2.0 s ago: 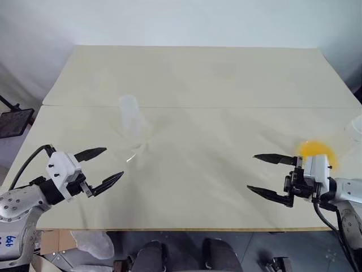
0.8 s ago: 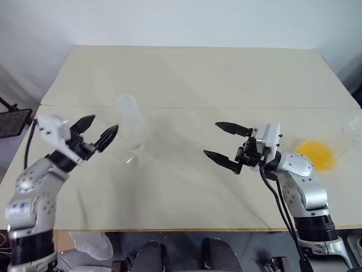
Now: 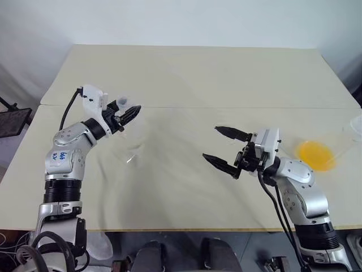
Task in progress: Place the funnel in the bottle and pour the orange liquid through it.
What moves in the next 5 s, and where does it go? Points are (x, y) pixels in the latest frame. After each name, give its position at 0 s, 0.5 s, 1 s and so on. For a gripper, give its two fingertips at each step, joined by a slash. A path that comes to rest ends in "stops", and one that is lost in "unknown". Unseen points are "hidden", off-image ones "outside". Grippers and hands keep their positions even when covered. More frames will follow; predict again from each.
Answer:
translucent white plastic bottle: (133, 118) (169, 109) (209, 129) (216, 132) (214, 131) stops
clear funnel: (131, 155) (131, 155) hidden hidden hidden (131, 155) (132, 154) (133, 154) (143, 144) (189, 97) (212, 96)
left gripper: (125, 99)/(141, 105) (169, 88)/(182, 101) (219, 112)/(226, 132) (189, 126)/(200, 149) (122, 140)/(140, 158) (69, 163)/(93, 174) (96, 158)/(112, 165) (124, 153)/(132, 157) (144, 140)/(147, 141) (188, 99)/(190, 102) (212, 99)/(212, 103)
right gripper: (214, 128)/(203, 154) (247, 124)/(227, 147) (278, 144)/(251, 165) (267, 147)/(244, 171) (238, 146)/(225, 174) (215, 145)/(208, 177) (220, 148)/(212, 178) (225, 152)/(216, 180) (237, 154)/(224, 180) (278, 151)/(254, 169) (286, 156)/(258, 170)

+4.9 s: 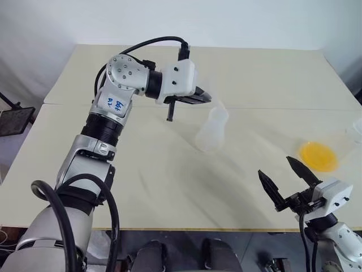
clear funnel: (211, 94) (218, 105) (221, 108) stops
large clear bottle: (334, 143) (334, 143) (334, 143) (334, 143) (334, 143) (334, 143) (334, 143) (332, 139) (301, 105) (264, 97) (266, 84)
left gripper: (210, 97)/(212, 100) (217, 107)/(216, 116) (198, 97)/(199, 125) (174, 126)/(179, 152) (176, 133)/(181, 159) (178, 136)/(184, 163) (179, 136)/(185, 163) (178, 135)/(186, 162) (178, 130)/(186, 158) (179, 130)/(189, 155) (182, 129)/(194, 153)
right gripper: (286, 156)/(259, 170) (283, 156)/(255, 169) (295, 144)/(263, 155) (351, 177)/(337, 179) (361, 163)/(351, 163) (361, 132)/(350, 132) (361, 123)/(342, 122) (361, 117)/(339, 117) (325, 85)/(301, 90) (266, 74)/(242, 99) (251, 78)/(235, 99)

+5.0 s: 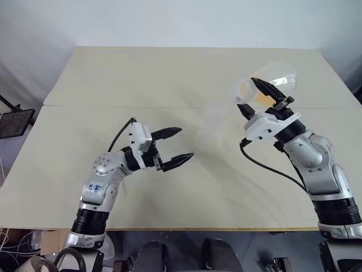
large clear bottle: (266, 84) (269, 74) (265, 74) (267, 74) (269, 71) (271, 69) (267, 72) (268, 68) (271, 65) (271, 62) (269, 62)
left gripper: (182, 129)/(194, 153) (182, 126)/(196, 149) (183, 125)/(198, 148) (184, 125)/(200, 148) (186, 125)/(201, 147) (187, 125)/(203, 147) (188, 123)/(204, 146) (191, 123)/(207, 146) stops
right gripper: (251, 78)/(235, 99) (249, 72)/(235, 93) (240, 79)/(231, 97) (240, 81)/(232, 99) (241, 80)/(233, 99) (243, 80)/(235, 99) (239, 83)/(232, 101) (239, 81)/(232, 99) (239, 79)/(233, 97) stops

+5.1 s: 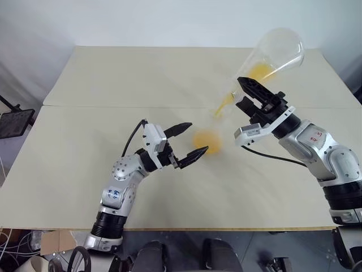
large clear bottle: (269, 62) (268, 62) (268, 62) (269, 61) (270, 59) (271, 57) (272, 56) (284, 63) (317, 116) (320, 147) (320, 154)
left gripper: (192, 123)/(209, 146) (192, 123)/(209, 146) (192, 122)/(209, 146) (192, 122)/(208, 146) (192, 122)/(208, 145) (192, 120)/(208, 143) (192, 118)/(209, 141) (191, 120)/(207, 143) (192, 124)/(206, 148) (193, 128)/(207, 151) (187, 126)/(202, 150)
right gripper: (237, 78)/(231, 96) (236, 78)/(230, 97) (236, 78)/(230, 97) (237, 78)/(231, 97) (237, 77)/(231, 96) (238, 76)/(231, 95) (238, 75)/(232, 94) (272, 56)/(251, 78) (359, 96)/(333, 94) (350, 128)/(327, 128) (360, 129)/(335, 129)

